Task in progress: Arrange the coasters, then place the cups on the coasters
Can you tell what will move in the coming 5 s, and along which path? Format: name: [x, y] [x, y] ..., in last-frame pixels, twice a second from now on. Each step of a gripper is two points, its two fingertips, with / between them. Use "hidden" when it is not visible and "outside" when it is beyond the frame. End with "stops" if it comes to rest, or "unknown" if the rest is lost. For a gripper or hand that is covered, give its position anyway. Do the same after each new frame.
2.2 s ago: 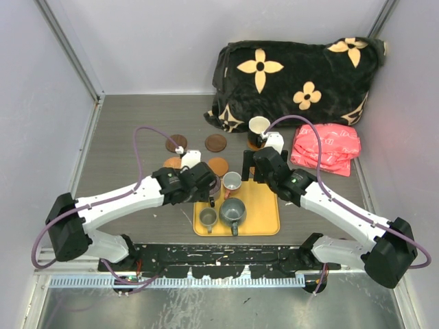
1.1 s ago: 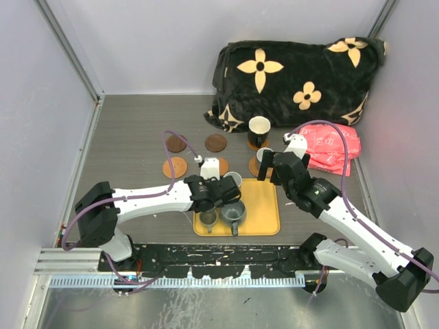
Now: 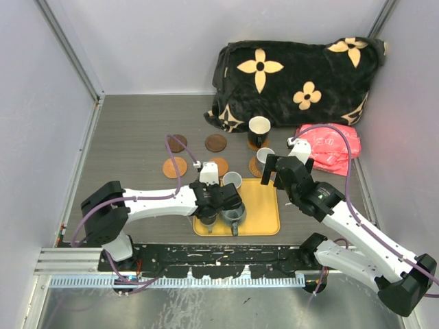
robot's left gripper: [205, 199]/[213, 198] [207, 198]/[211, 198] [207, 199]/[211, 199] [204, 195]/[207, 195] [188, 169]/[191, 169] [172, 154]/[175, 154] [172, 150]/[175, 149] [171, 147]/[174, 147] [172, 147]/[175, 146] stops

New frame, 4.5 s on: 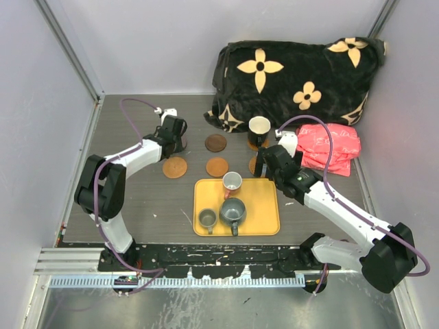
robot's left gripper: [173, 146]/[176, 146] [170, 146]/[178, 145] [164, 143]/[177, 140] [172, 154]/[186, 152] [174, 185]/[189, 184] [179, 205]/[195, 205] [190, 217]/[205, 217] [198, 224]/[212, 223] [200, 227]/[213, 226] stops
robot's right gripper: [261, 166]/[286, 169] [261, 166]/[285, 169] [261, 165]/[286, 168] [261, 167]/[286, 170] [260, 170]/[285, 173] [260, 171]/[285, 174] [263, 177]/[288, 181] [264, 178]/[289, 182] stops

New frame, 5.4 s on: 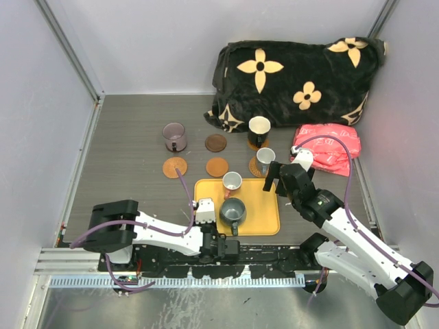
robot's left gripper: [204, 227]/[208, 227] [204, 227]/[207, 227] [201, 223]/[203, 223] [175, 204]/[178, 203] [166, 189]/[169, 189] [164, 178]/[167, 177] [168, 174]/[171, 173] [170, 173]/[172, 173] stops

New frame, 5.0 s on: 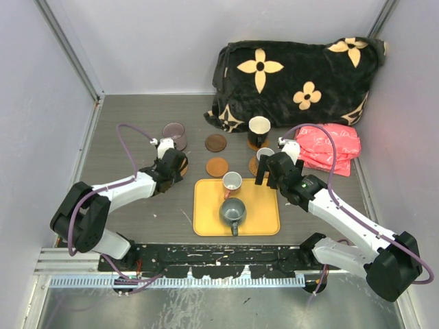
robot's left gripper: [170, 174]/[175, 173] [166, 173]/[176, 171] [165, 168]/[177, 166] [182, 182]/[194, 181] [208, 206]/[221, 206] [214, 219]/[227, 219] [226, 222]/[238, 222] [227, 226]/[239, 226] [229, 228]/[238, 228] [231, 228]/[235, 228] [228, 230]/[232, 230]
robot's right gripper: [260, 175]/[284, 178] [260, 175]/[284, 178] [260, 174]/[284, 177] [261, 173]/[285, 176] [264, 171]/[289, 175] [267, 172]/[291, 176] [269, 174]/[293, 178] stops

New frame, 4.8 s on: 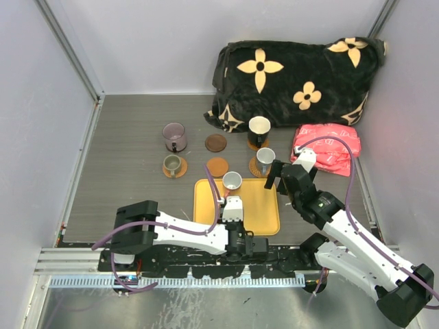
large blue-gray mug: hidden [222, 218] [199, 198] [188, 169] hidden [214, 139] [215, 138] [215, 137] hidden hidden hidden
robot's left gripper: [229, 228]/[233, 228] [221, 232]/[224, 232] [195, 213]/[199, 213] [185, 184]/[189, 184] [196, 165]/[200, 166] [204, 149]/[208, 149] [208, 145]/[211, 145] [209, 144]/[212, 144] [212, 143]/[215, 143] [213, 145]/[216, 145] [210, 146]/[218, 146]

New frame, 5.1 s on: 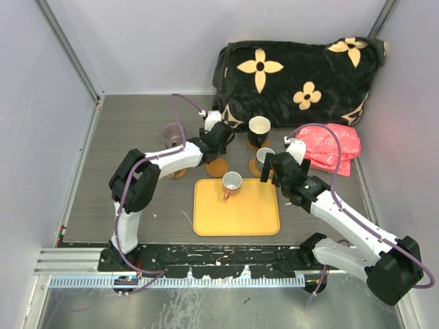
pink cup with white interior: [232, 183] [232, 183] [232, 183] [232, 183] [232, 183] [234, 182] [231, 176] [226, 171] hidden hidden hidden
robot's left gripper: [209, 146]/[219, 145] [206, 143]/[221, 141] [206, 158]/[221, 159] [206, 188]/[221, 194] [219, 192]/[231, 198] [226, 192]/[230, 194] [224, 191]/[226, 192] [218, 175]/[220, 176] [215, 174]/[216, 174] stops
robot's right gripper: [267, 171]/[292, 175] [268, 171]/[292, 175] [267, 173]/[292, 177] [269, 175]/[294, 180] [271, 178]/[296, 183] stops

